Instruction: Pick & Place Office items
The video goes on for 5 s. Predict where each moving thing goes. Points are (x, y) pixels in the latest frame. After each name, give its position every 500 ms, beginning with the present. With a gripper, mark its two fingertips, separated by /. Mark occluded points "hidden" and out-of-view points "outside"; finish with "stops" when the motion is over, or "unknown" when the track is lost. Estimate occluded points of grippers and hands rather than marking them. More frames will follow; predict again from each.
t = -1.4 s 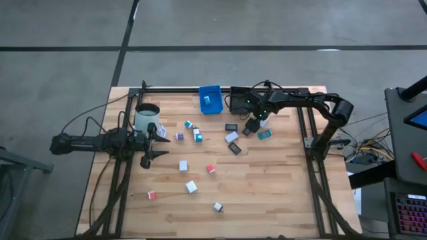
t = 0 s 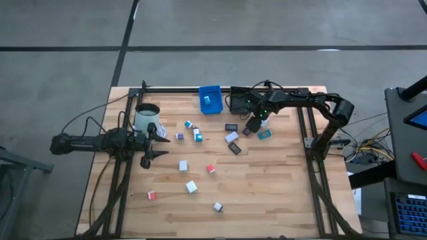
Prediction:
green and white stamp: hidden hidden hidden hidden (233, 90) (226, 90) (220, 93) (217, 98) (215, 104) stops
robot's right gripper: (254, 123)/(257, 118) (254, 120)/(258, 115) (253, 113)/(257, 109) (247, 102)/(251, 97) (238, 94)/(241, 89) (226, 91)/(228, 86) (219, 96)/(221, 90) (216, 102)/(218, 96) (215, 108)/(217, 103) stops

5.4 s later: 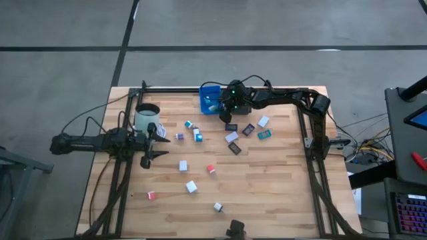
robot's right gripper: (215, 110)/(217, 102) (214, 110)/(217, 102) (214, 107)/(217, 99) (226, 104)/(229, 95) (239, 111)/(240, 102) (246, 116)/(247, 106) (257, 119)/(260, 108) (262, 124)/(264, 115) stops

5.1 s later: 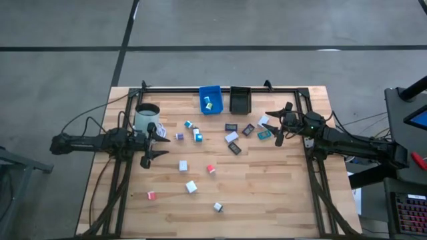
robot's left gripper: (170, 141)/(169, 152) (170, 139)/(169, 149) (168, 129)/(169, 139) (177, 125)/(180, 134) (175, 127)/(180, 135) (176, 128)/(180, 136) (180, 128)/(182, 137) (179, 129)/(180, 139) (180, 130)/(181, 139) (180, 132)/(181, 141) (180, 135)/(181, 144)

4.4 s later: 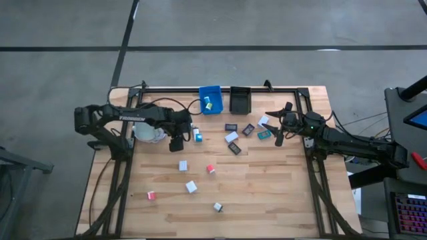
purple and white stamp: hidden hidden hidden hidden hidden hidden (195, 123) (203, 106) (207, 97) hidden hidden
robot's left gripper: (180, 132)/(180, 140) (180, 135)/(181, 143) (181, 136)/(181, 144) (181, 137)/(181, 141) (181, 136)/(181, 141) (183, 132)/(184, 137) (194, 121)/(195, 126) (206, 104)/(209, 108) (205, 94)/(209, 97) (210, 97)/(213, 101) (212, 100)/(215, 104)

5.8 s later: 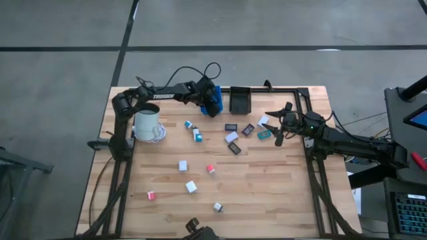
robot's left gripper: (211, 103)/(214, 106) (210, 102)/(215, 107) (210, 102)/(215, 107) (210, 102)/(215, 107) (215, 96)/(220, 103) (210, 102)/(213, 111) (198, 110)/(202, 119) (188, 109)/(192, 117) (188, 111)/(189, 120) (189, 117)/(187, 125) (190, 119)/(187, 127)

